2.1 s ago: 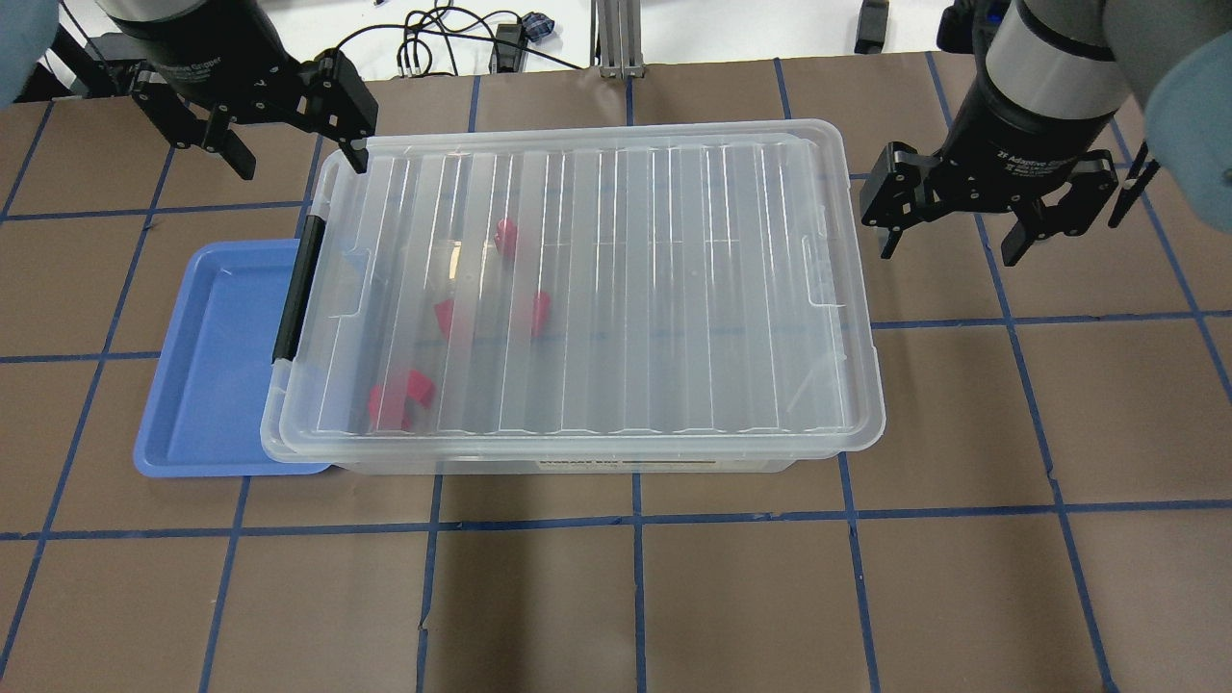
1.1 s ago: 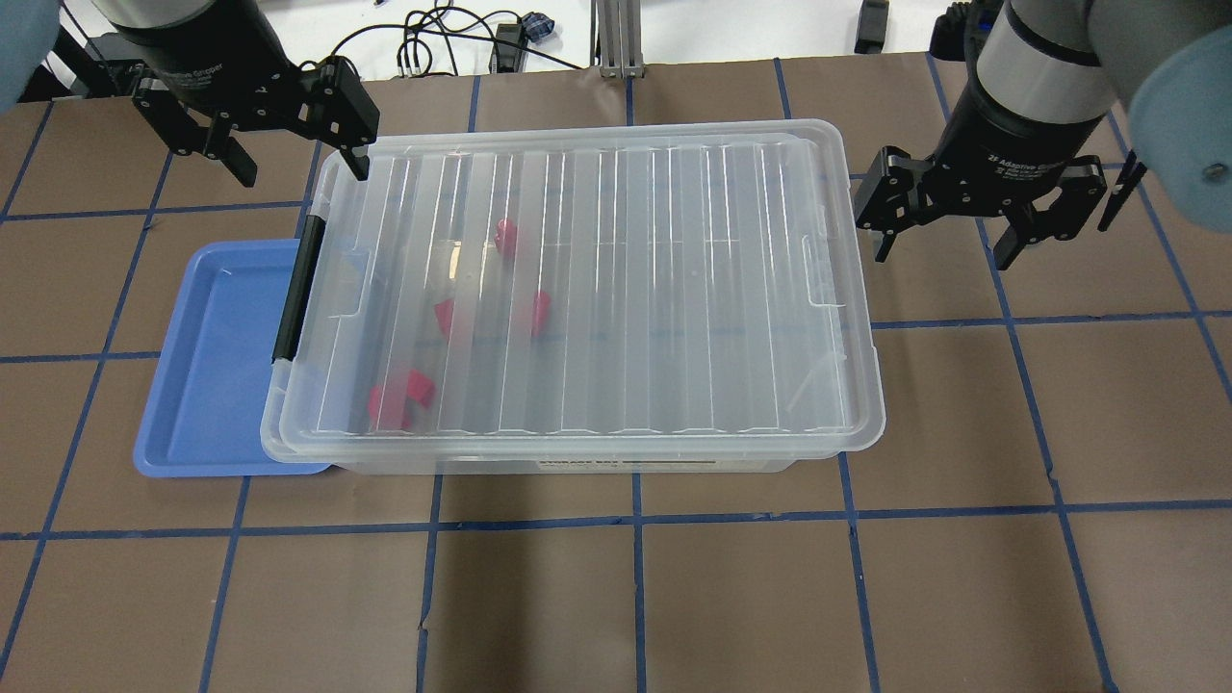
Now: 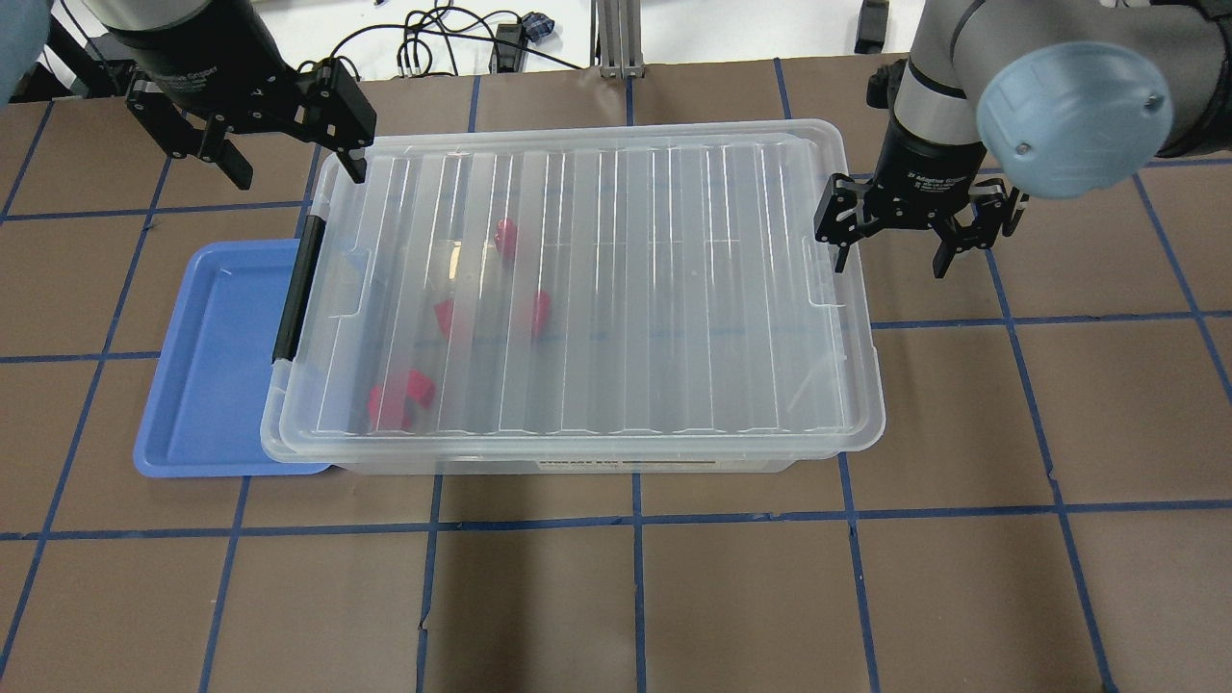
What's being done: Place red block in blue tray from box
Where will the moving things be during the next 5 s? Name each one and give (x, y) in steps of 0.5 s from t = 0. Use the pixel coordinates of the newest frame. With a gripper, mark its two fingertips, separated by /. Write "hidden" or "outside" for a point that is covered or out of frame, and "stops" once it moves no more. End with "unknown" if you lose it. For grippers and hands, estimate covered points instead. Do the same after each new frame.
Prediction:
clear plastic box lid: (579, 289) (579, 289) (595, 288) (619, 286) (635, 284) (659, 283) (683, 284) (706, 285) (735, 285) (769, 285) (787, 285)
robot's left gripper: (254, 180)/(358, 174) (254, 178)/(358, 172) (255, 176)/(359, 170) (252, 177)/(357, 170) (253, 178)/(358, 171) (255, 175)/(359, 168) (265, 179)/(369, 171) (289, 186)/(391, 179) (296, 193)/(396, 187) (325, 220)/(414, 216) (360, 236)/(440, 232)
robot's right gripper: (842, 266)/(933, 271) (837, 270)/(923, 274) (851, 272)/(937, 273) (876, 266)/(963, 265) (881, 265)/(968, 261) (917, 262)/(1007, 255) (940, 261)/(1031, 250) (965, 260)/(1057, 248) (997, 260)/(1089, 246) (1034, 263)/(1126, 245) (1057, 265)/(1150, 247)

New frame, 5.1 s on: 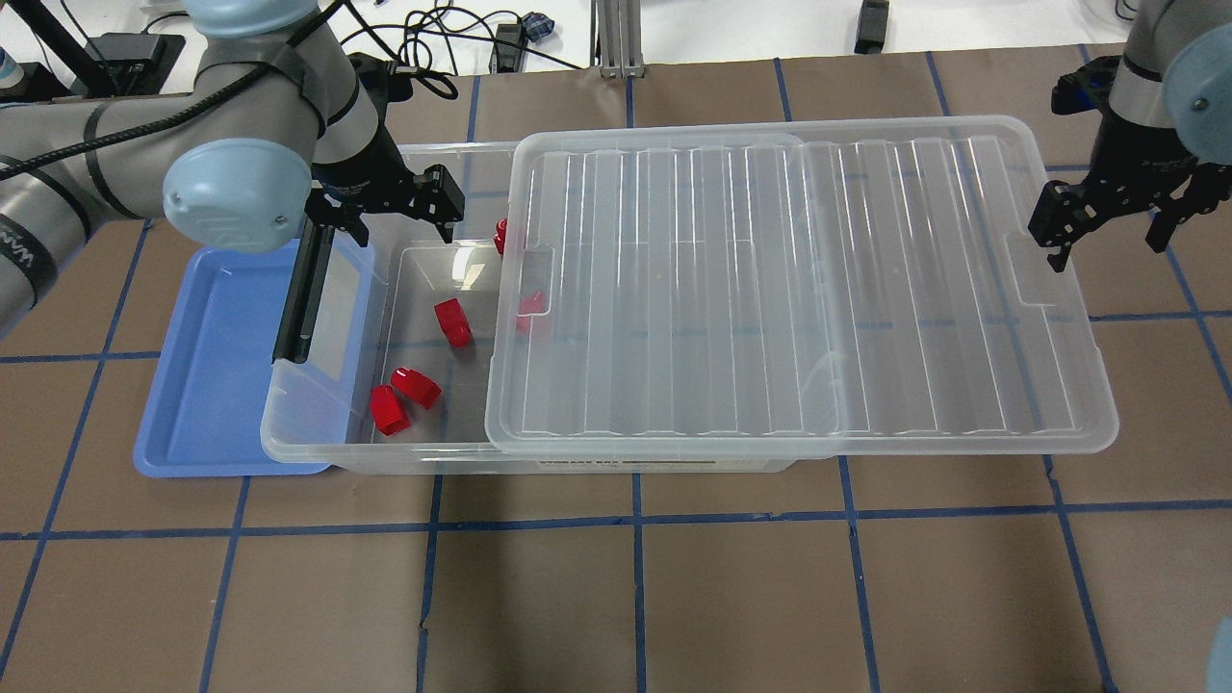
red block: (452, 321) (452, 321) (452, 321) (452, 321) (452, 321) (446, 310) (422, 270) (393, 231) (273, 235) (209, 277) (234, 321)
robot's left gripper: (367, 238)/(444, 234) (384, 254)/(456, 250) (400, 278)/(469, 273) (412, 305)/(478, 301) (419, 319)/(481, 315) (429, 315)/(469, 313) (421, 292)/(445, 290) (386, 226)/(415, 224) (243, 211)/(271, 214) (194, 265)/(217, 269) (222, 308)/(243, 312)
robot's right gripper: (1058, 264)/(1151, 246) (1063, 250)/(1158, 233) (1055, 231)/(1155, 220) (1076, 224)/(1186, 214) (1079, 234)/(1189, 222) (1075, 238)/(1184, 228) (1072, 242)/(1180, 233) (1068, 254)/(1174, 245) (1092, 266)/(1195, 263) (1097, 262)/(1197, 261) (1089, 272)/(1186, 271)

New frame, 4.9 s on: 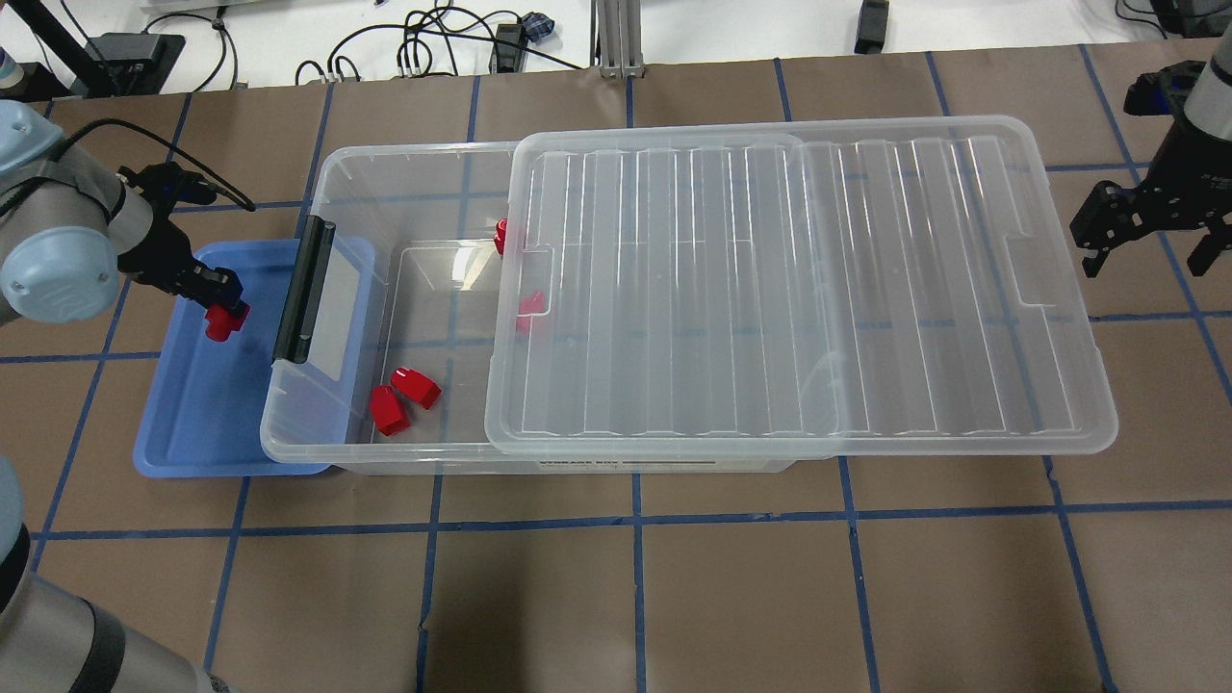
clear plastic box lid: (791, 285) (790, 285) (784, 285) (754, 283) (698, 285) (645, 285) (612, 287) (592, 287) (578, 287) stops
red block: (225, 318) (250, 327) stops
robot's left gripper: (217, 302)/(238, 306) (213, 301)/(249, 308) (188, 244)/(256, 248) (227, 208)/(316, 201) (263, 230)/(357, 221) (270, 242)/(365, 231) (277, 230)/(372, 220) (291, 216)/(386, 208) (288, 194)/(383, 185) stops
robot's right gripper: (1092, 268)/(1190, 267) (1082, 276)/(1177, 276) (1072, 272)/(1166, 271) (1042, 269)/(1136, 269) (987, 269)/(1079, 268) (929, 269)/(1019, 272) (896, 271)/(984, 276) (877, 269)/(964, 277) (871, 257)/(959, 264) (893, 215)/(991, 223) (888, 234)/(998, 239)

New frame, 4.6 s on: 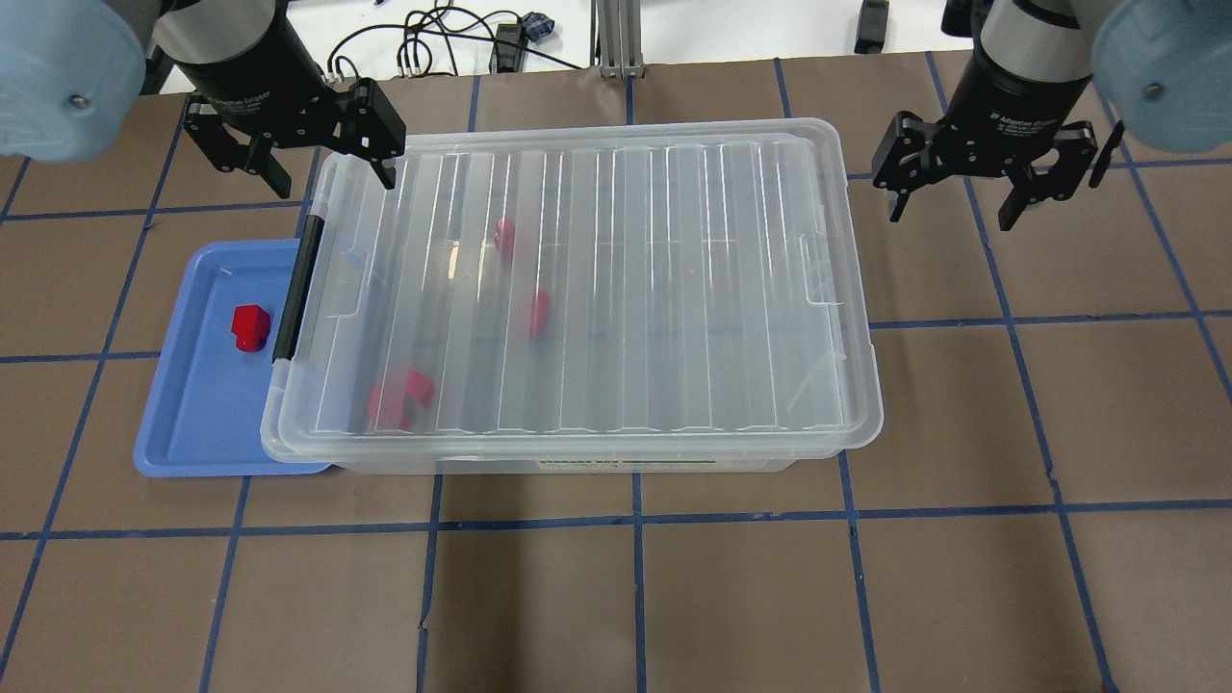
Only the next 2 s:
robot's right gripper: (896, 215)/(996, 223) (885, 236)/(996, 241) (887, 240)/(998, 244) stops

